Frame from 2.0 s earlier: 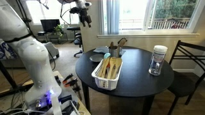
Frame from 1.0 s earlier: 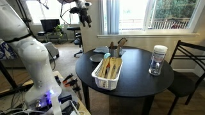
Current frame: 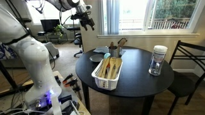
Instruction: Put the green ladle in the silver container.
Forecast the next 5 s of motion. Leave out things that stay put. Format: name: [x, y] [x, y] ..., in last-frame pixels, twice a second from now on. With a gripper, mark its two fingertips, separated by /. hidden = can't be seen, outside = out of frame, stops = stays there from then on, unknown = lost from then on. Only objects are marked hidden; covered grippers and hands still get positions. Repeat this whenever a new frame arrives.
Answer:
gripper: [93, 30]/[87, 30] [96, 40]/[88, 41] [99, 43]/[91, 43] [98, 42]/[91, 43] [98, 43]/[90, 43] [101, 49]/[92, 48] [103, 54]/[94, 52] [107, 56]/[99, 54] [110, 60]/[101, 58] [111, 60]/[102, 59] [108, 56]/[99, 55]

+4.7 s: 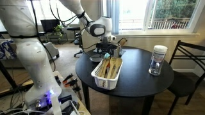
green ladle with wooden handle: [103, 64] [103, 64] [104, 64] [104, 64] [103, 64] [103, 64] [103, 64] [103, 64] [103, 64] [103, 64] [104, 59]
gripper: [110, 59]/[101, 58] [107, 56]/[97, 55] [105, 56]/[96, 54] [105, 57]/[96, 55] [108, 56]/[100, 55] [109, 58]/[100, 57] [109, 58]/[101, 58] [109, 59]/[100, 58] [107, 59]/[101, 59] [106, 60]/[104, 60] [105, 59]/[103, 58]

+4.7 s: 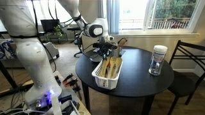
green ladle with wooden handle: [103, 63] [104, 56] [105, 49] [106, 42] [111, 35] [115, 32] [117, 30] [118, 26] [118, 29] [117, 35] [117, 41]
gripper: [106, 60]/[104, 60] [105, 55]/[103, 55] [106, 46]/[104, 47] [108, 36]/[106, 37] [112, 28]/[110, 29] [116, 27]/[114, 28] [118, 24]/[116, 24] [119, 23]/[117, 23] [119, 23]/[117, 23] [119, 32]/[117, 32] [119, 37]/[117, 36]

